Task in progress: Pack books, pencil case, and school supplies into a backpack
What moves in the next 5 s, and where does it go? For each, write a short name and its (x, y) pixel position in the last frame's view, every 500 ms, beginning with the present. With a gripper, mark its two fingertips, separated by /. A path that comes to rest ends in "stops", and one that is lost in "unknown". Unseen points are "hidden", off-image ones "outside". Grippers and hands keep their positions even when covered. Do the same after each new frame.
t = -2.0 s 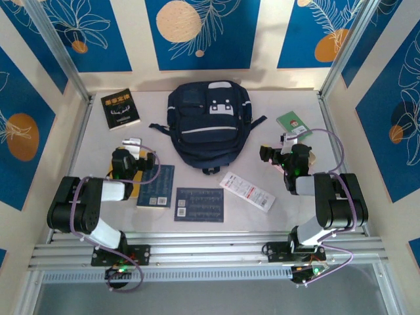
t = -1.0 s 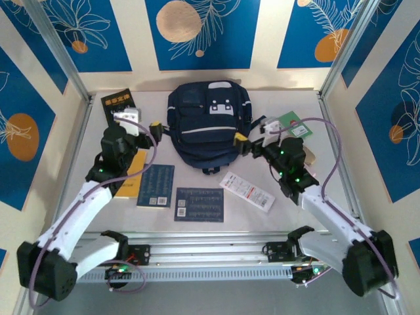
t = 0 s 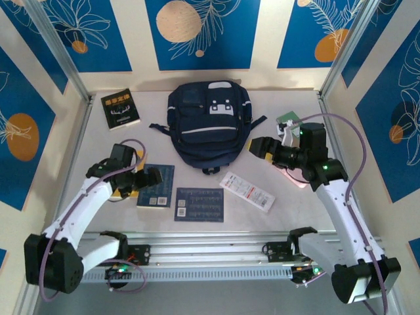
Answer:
navy backpack: (209, 125) (209, 125) (209, 125) (210, 127) (214, 133) (217, 140) (220, 145) (223, 144) stops
left gripper: (160, 173)/(144, 186) (172, 177)/(150, 195) (180, 182)/(158, 194) (176, 175)/(159, 185) (174, 173)/(161, 181) (172, 171)/(163, 177) (172, 170)/(168, 174) (185, 170)/(180, 175) (195, 170)/(191, 176) (198, 169)/(193, 174) (194, 169)/(193, 171)
right gripper: (249, 144)/(267, 156) (216, 175)/(236, 186) (216, 168)/(236, 181) (203, 153)/(217, 169) (215, 159)/(225, 171) (227, 166)/(233, 173) (238, 171)/(240, 175) (245, 175)/(248, 178) (251, 177)/(253, 180) stops

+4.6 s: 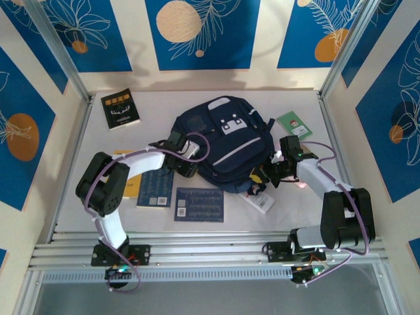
navy backpack: (224, 143) (224, 143) (223, 143) (220, 143) (215, 145) (211, 146) (210, 146) (205, 146) (203, 147) stops
left gripper: (198, 169)/(194, 174) (194, 168)/(193, 170) (192, 169)/(191, 171) (194, 175)/(192, 177) (197, 183)/(196, 185) (199, 187)/(198, 189) (192, 184)/(191, 186) (178, 171)/(177, 173) (173, 170)/(171, 172) (171, 172)/(169, 174) (170, 172)/(168, 174)
right gripper: (251, 175)/(253, 179) (249, 175)/(252, 179) (247, 176)/(250, 179) (244, 177)/(247, 180) (240, 178)/(243, 182) (237, 179)/(240, 182) (228, 150)/(236, 154) (202, 134)/(213, 137) (193, 145)/(199, 148) (187, 157)/(190, 159) (184, 158)/(187, 160)

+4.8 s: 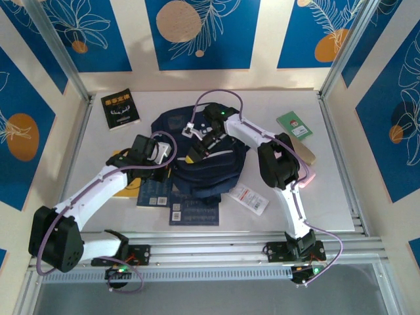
navy backpack: (201, 149) (199, 149) (198, 148) (201, 148) (209, 147) (214, 145) (214, 143) (213, 142) (211, 142) (210, 142) (207, 142)
left gripper: (170, 172)/(169, 174) (169, 172)/(168, 174) (168, 173)/(167, 175) (171, 172)/(170, 174) (176, 170)/(175, 172) (181, 168)/(179, 170) (184, 168)/(183, 170) (195, 175)/(193, 177) (201, 177)/(199, 179) (201, 178)/(199, 180) (190, 175)/(189, 177)
right gripper: (186, 160)/(189, 162) (182, 156)/(184, 158) (177, 151)/(179, 153) (178, 147)/(180, 149) (183, 141)/(184, 144) (186, 137)/(187, 139) (184, 135)/(186, 138) (184, 136)/(185, 138) (184, 134)/(187, 137) (188, 121)/(194, 125) (186, 123)/(197, 127)

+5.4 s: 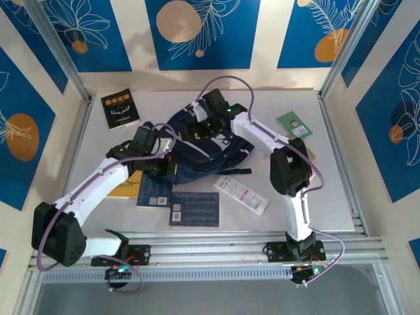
navy backpack: (203, 142) (199, 144) (199, 144) (197, 143) (195, 142) (193, 141) (191, 140) (192, 139) (193, 137) (192, 136) (196, 136)
left gripper: (177, 169)/(176, 171) (173, 176)/(171, 178) (172, 176)/(171, 178) (173, 177)/(172, 179) (182, 180)/(181, 182) (194, 182)/(192, 183) (200, 183)/(199, 185) (208, 182)/(206, 184) (215, 180)/(213, 183) (207, 179)/(202, 183) (183, 167)/(172, 175)
right gripper: (180, 136)/(196, 138) (179, 156)/(196, 154) (180, 154)/(191, 155) (180, 150)/(185, 152) (179, 144)/(182, 147) (178, 142)/(180, 144) (176, 140)/(179, 143) (176, 139)/(178, 141) (175, 138)/(178, 140) (176, 135)/(182, 139) (187, 137)/(199, 144)

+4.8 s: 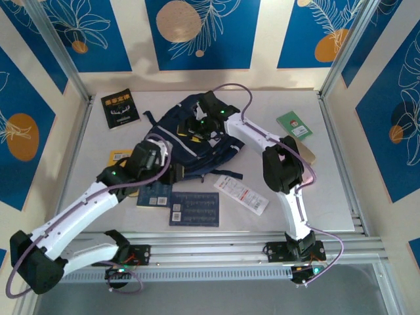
left gripper: (184, 171)/(177, 175) (180, 161)/(163, 176) (178, 160)/(163, 173) (175, 162)/(160, 175) (175, 161)/(164, 171) (174, 156)/(170, 160) (176, 144)/(173, 147) (176, 139)/(174, 141) stops
right gripper: (178, 132)/(193, 140) (200, 145)/(209, 149) (210, 159)/(217, 162) (206, 166)/(213, 169) (203, 172)/(209, 175) (205, 180)/(210, 183) (210, 181)/(216, 186) (209, 176)/(215, 182) (204, 173)/(209, 177) (199, 171)/(203, 172) (202, 167)/(204, 169)

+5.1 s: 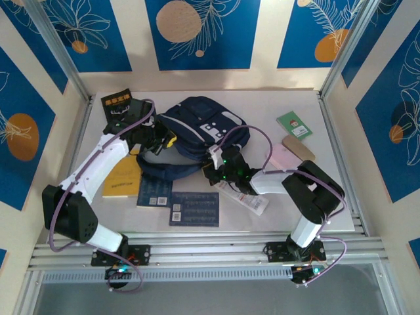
navy backpack: (195, 137) (195, 138) (199, 138) (203, 137) (206, 136) (208, 135) (211, 135) (214, 134) stops
white flat stationery packet: (241, 195) (241, 195) (241, 195) (241, 195) (242, 195) (243, 195) (246, 196) (251, 199) stops
left gripper: (176, 138)/(173, 141) (175, 140)/(172, 142) (191, 137)/(183, 144) (207, 135)/(195, 145) (217, 135)/(201, 147) (203, 143)/(186, 153) (191, 147)/(175, 155) (189, 136)/(180, 140) (217, 165)/(207, 171) (234, 183)/(224, 188) (243, 194)/(234, 197)
right gripper: (203, 167)/(205, 169) (219, 165)/(220, 168) (226, 153)/(228, 156) (234, 141)/(235, 143) (241, 133)/(242, 135) (239, 144)/(244, 147) (237, 155)/(245, 158) (233, 164)/(245, 170) (247, 184)/(268, 198) (252, 187)/(272, 204) (252, 186)/(270, 203)

